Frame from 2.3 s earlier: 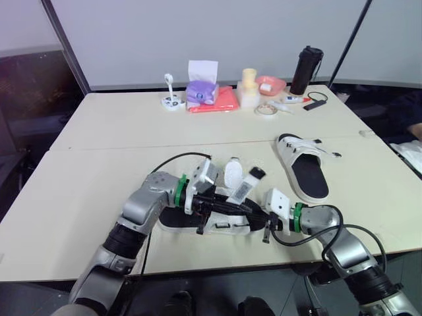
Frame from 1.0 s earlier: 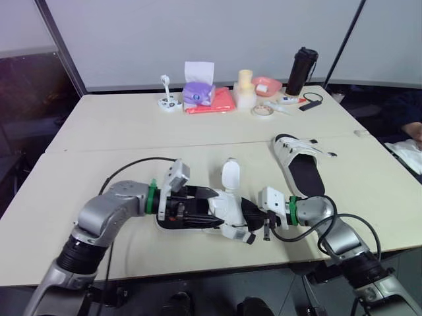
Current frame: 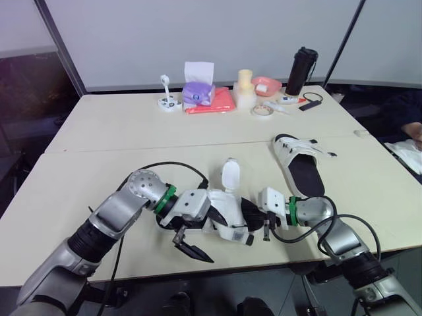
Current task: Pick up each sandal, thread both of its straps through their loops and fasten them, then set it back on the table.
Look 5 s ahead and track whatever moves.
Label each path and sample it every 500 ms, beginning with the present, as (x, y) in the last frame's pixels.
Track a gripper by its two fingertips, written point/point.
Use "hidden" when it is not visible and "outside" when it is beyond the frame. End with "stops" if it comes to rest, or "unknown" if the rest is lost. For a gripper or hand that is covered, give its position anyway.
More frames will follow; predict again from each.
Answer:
left gripper: (214, 262)/(228, 226) (213, 251)/(221, 217) (212, 240)/(214, 209) (198, 258)/(192, 235) (214, 265)/(208, 242) (217, 251)/(214, 247) (217, 221)/(215, 220) (230, 190)/(228, 191) (237, 207)/(233, 206) (236, 200)/(234, 200) (236, 200)/(233, 200)

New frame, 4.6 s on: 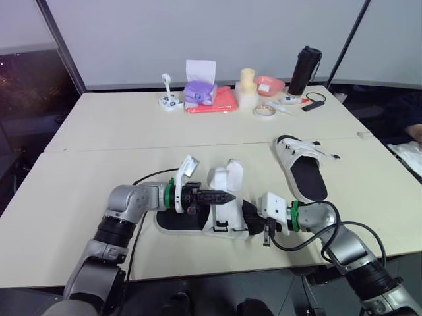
left gripper: (236, 197)/(233, 197) (236, 201)/(233, 200) (235, 204)/(232, 203) (237, 205)/(234, 204) (238, 202)/(236, 201) (237, 203)/(235, 202) (237, 204)/(235, 203) (236, 208)/(234, 206) (235, 217)/(232, 215) (232, 223)/(231, 221) (221, 234)/(220, 223)

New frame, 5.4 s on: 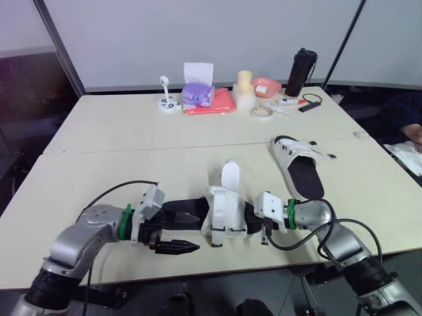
white sandal with black insole: (208, 217) (208, 217) (214, 215) (216, 211) (214, 210) stops
left gripper: (200, 247)/(200, 220) (204, 267)/(202, 239) (222, 265)/(218, 238) (228, 251)/(227, 248) (227, 237)/(227, 233) (226, 222)/(227, 218) (231, 201)/(231, 198) (237, 181)/(234, 179) (234, 179)/(228, 173) (224, 167)/(211, 160) (207, 189)/(201, 182)

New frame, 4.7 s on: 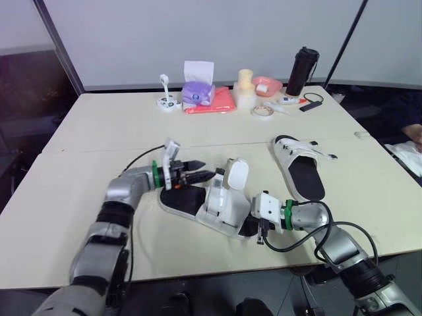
left gripper: (216, 174)/(206, 164) (201, 199)/(198, 194) (202, 199)/(200, 197) (204, 196)/(202, 194) (206, 194)/(204, 190) (214, 190)/(209, 180) (231, 180)/(226, 175) (233, 170)/(230, 166) (235, 165)/(235, 161) (236, 162)/(235, 159) (233, 165)/(231, 163)
right gripper: (237, 221)/(238, 218) (239, 221)/(240, 218) (239, 221)/(240, 218) (244, 224)/(244, 220) (248, 226)/(249, 223) (252, 228)/(253, 224) stops

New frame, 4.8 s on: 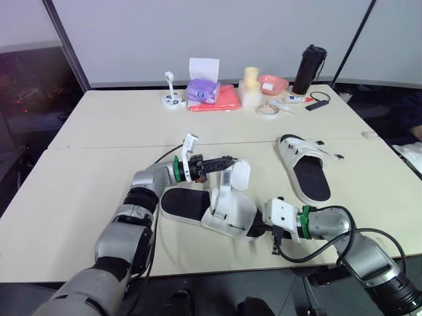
left gripper: (235, 161)/(233, 159) (230, 171)/(228, 169) (230, 181)/(228, 179) (228, 179)/(224, 174) (224, 173)/(219, 167) (221, 168)/(214, 159) (241, 176)/(233, 171) (257, 163)/(251, 161) (270, 141)/(268, 140) (261, 178)/(259, 176) (251, 215)/(251, 212)

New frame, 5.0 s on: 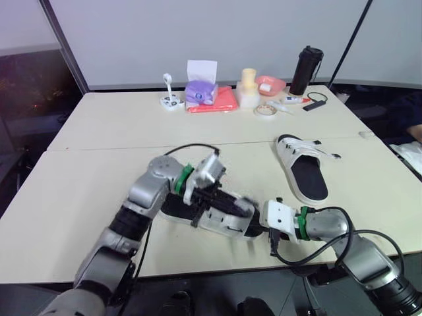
left gripper: (251, 215)/(251, 212) (235, 235)/(245, 216) (219, 241)/(232, 207) (212, 246)/(214, 218) (230, 266)/(228, 243) (240, 256)/(236, 241) (237, 239)/(235, 237) (242, 199)/(239, 197) (245, 202)/(243, 201) (249, 205)/(246, 204) (251, 208)/(249, 206)

